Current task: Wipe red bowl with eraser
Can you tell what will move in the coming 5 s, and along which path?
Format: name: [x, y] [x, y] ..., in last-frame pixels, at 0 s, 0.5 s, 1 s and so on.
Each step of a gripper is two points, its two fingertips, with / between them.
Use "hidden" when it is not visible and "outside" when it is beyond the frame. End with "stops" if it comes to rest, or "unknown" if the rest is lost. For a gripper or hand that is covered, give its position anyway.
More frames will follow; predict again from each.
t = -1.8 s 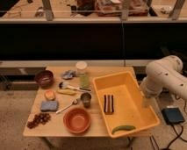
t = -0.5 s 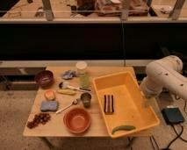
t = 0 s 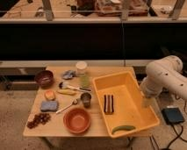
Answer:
robot's right gripper: [143, 107]/[138, 89] [143, 105]/[138, 88] [127, 96]/[119, 80] [121, 94]/[111, 79] [117, 95]/[105, 81] [112, 95]/[97, 87] [111, 96]/[95, 90] [111, 99]/[95, 95] [118, 101]/[103, 94] [113, 103]/[99, 97] [114, 103]/[100, 98]

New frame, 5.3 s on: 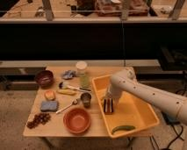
striped eraser: [108, 105] [108, 105] [108, 105] [109, 105] [110, 106] [118, 103] [126, 93] [117, 86] [99, 82] [77, 90] [73, 96]
robot's right gripper: [115, 104]/[100, 99] [114, 105]/[100, 101] [115, 105]/[100, 101] [112, 106]/[103, 104] [109, 106]/[108, 105] [116, 103]/[115, 102] [124, 93]/[123, 92] [120, 80]/[119, 80] [98, 80]/[96, 79] [76, 89]/[75, 88] [71, 94]/[70, 94]

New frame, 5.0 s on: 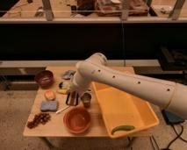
striped eraser: [73, 96] [71, 105] [71, 120] [72, 132] [76, 132] [84, 131] [86, 123] [79, 119] [68, 121] [69, 127] [77, 127]
robot's right gripper: [71, 94]/[70, 94] [69, 104]/[67, 104] [70, 121]/[69, 121] [69, 130]/[68, 130] [73, 130]/[72, 130] [82, 129]/[80, 129] [85, 120]/[84, 120] [78, 117]/[76, 117] [65, 118]/[64, 118] [65, 126]/[64, 126] [78, 129]/[77, 129]

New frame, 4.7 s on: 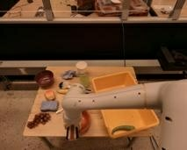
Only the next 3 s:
striped eraser: [72, 130] [81, 126] [81, 121] [73, 118] [69, 123] [72, 129] [84, 129]
robot's right gripper: [69, 128]/[68, 128] [82, 127]/[81, 126] [81, 118]/[80, 117] [73, 116]/[71, 116] [65, 121]/[63, 121] [69, 127]/[68, 127] [85, 127]/[83, 127]

